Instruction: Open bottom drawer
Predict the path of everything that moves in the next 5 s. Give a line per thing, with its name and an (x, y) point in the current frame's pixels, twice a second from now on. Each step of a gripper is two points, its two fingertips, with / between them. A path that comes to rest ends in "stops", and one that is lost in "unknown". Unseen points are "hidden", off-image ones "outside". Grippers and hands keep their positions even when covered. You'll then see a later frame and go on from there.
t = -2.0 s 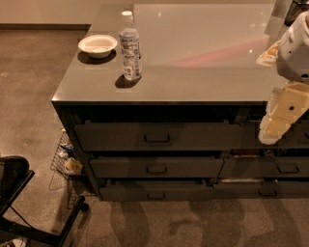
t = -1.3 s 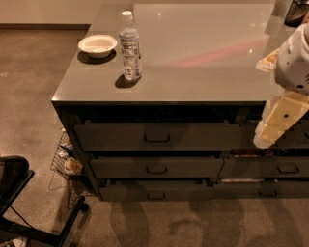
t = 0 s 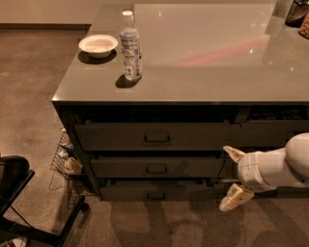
robot gripper: (224, 147)/(222, 209) (225, 142)/(219, 200) (216, 148)/(210, 204) (205, 163)/(197, 213) (197, 177)/(189, 222) (193, 181)/(186, 224) (190, 184)/(182, 226) (186, 184)/(182, 222) (188, 182)/(183, 218) (188, 183)/(184, 216) (185, 185)/(182, 209)

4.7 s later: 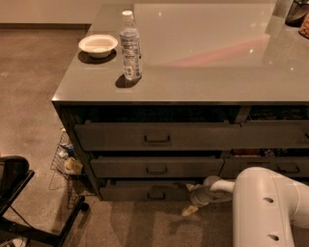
dark gray drawer: (156, 191) (156, 192) (156, 192) (156, 193) (156, 195) (156, 198) stops
robot gripper: (186, 185)/(183, 215) (185, 186)/(181, 207) (184, 186)/(181, 204) (184, 188)/(181, 204) (183, 192)/(182, 206) (182, 196)/(182, 207) stops

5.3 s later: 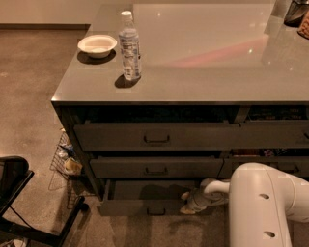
dark gray drawer: (156, 198) (156, 199) (156, 199) (156, 201) (155, 205) (155, 204) (155, 205) (155, 207) stops
robot gripper: (182, 197)/(181, 211) (184, 190)/(182, 226) (182, 194)/(180, 224) (182, 200)/(179, 223) (182, 210)/(182, 225) (182, 208)/(181, 222) (182, 209)/(181, 223) (182, 213)/(181, 227) (182, 214)/(181, 228) (182, 217)/(181, 231) (182, 218)/(181, 232)

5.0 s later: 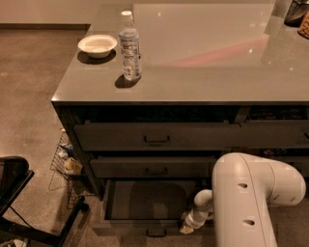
robot gripper: (182, 218)/(181, 232) (183, 216)/(180, 237) (186, 210)/(180, 245) (187, 205)/(184, 231) (192, 194)/(190, 218) (192, 193)/(190, 215) (192, 193)/(190, 214) (193, 201)/(191, 215) (192, 206)/(191, 217) (191, 211)/(190, 219) (190, 216)/(189, 222)

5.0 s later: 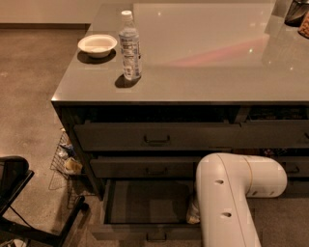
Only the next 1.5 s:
dark gray drawer: (155, 211) (154, 218) stops
robot gripper: (190, 216)/(189, 222) (189, 225)/(189, 232) (189, 225)/(189, 234) (189, 226)/(189, 236)

